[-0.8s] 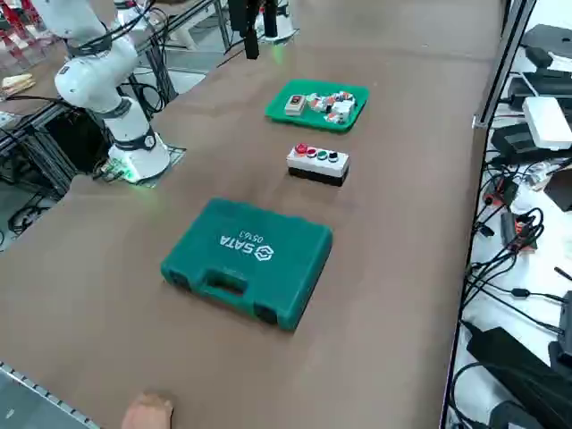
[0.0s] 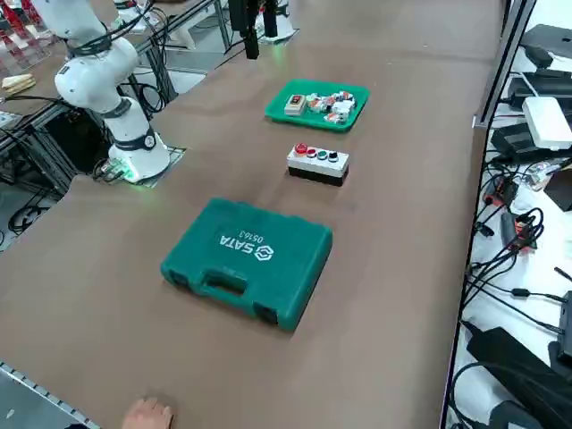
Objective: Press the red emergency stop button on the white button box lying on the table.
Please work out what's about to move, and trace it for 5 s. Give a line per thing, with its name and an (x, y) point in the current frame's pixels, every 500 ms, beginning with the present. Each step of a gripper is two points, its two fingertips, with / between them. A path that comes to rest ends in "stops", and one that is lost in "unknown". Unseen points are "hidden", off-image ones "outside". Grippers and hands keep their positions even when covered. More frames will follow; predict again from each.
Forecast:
gripper: (253, 59)/(272, 38) (252, 59)/(271, 38) (256, 65)/(273, 45) (261, 67)/(267, 60) (262, 69)/(263, 69) (278, 83)/(278, 83) (295, 113)/(295, 113) (294, 134)/(294, 134) (298, 139)/(299, 138) (302, 144)/(302, 144) (300, 147)/(300, 147)

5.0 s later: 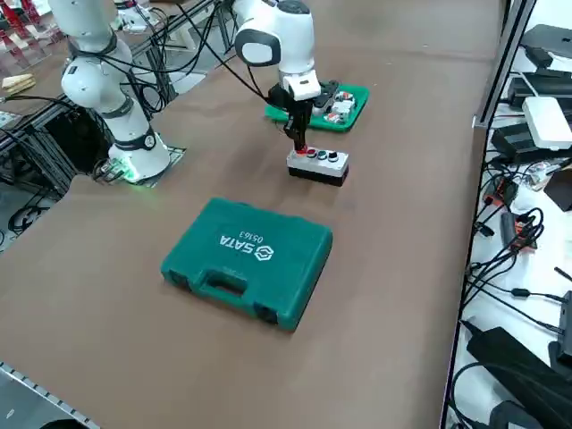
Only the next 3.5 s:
gripper: (300, 147)/(300, 147) (301, 149)/(302, 148) (302, 149)/(302, 148) (296, 124)/(296, 124) (285, 77)/(297, 67) (272, 61)/(295, 43) (261, 59)/(280, 40) (261, 61)/(280, 42)

